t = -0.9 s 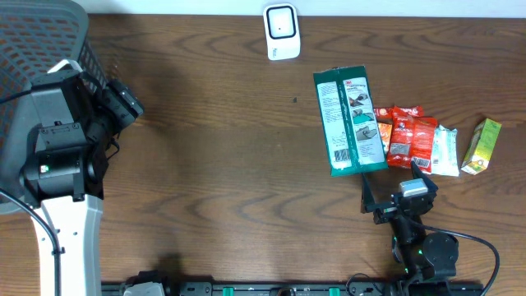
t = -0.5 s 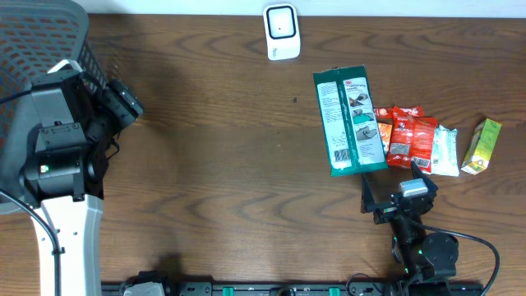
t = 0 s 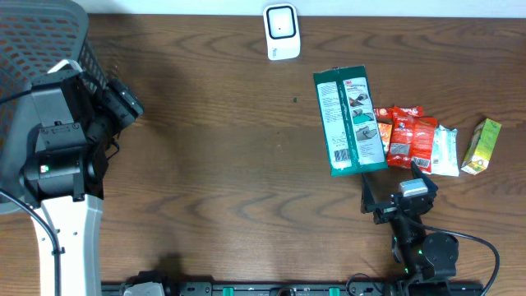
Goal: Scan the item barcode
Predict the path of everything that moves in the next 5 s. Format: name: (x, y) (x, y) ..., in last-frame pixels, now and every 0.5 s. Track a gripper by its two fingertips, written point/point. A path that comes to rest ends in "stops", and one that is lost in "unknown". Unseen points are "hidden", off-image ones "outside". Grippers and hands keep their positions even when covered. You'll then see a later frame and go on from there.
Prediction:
robot's left gripper: (94, 113)/(127, 89) (95, 119)/(127, 95) (51, 175)/(93, 154) (74, 231)/(112, 216) (75, 167)/(108, 160) (110, 163)/(135, 154) (125, 177)/(148, 163) stops

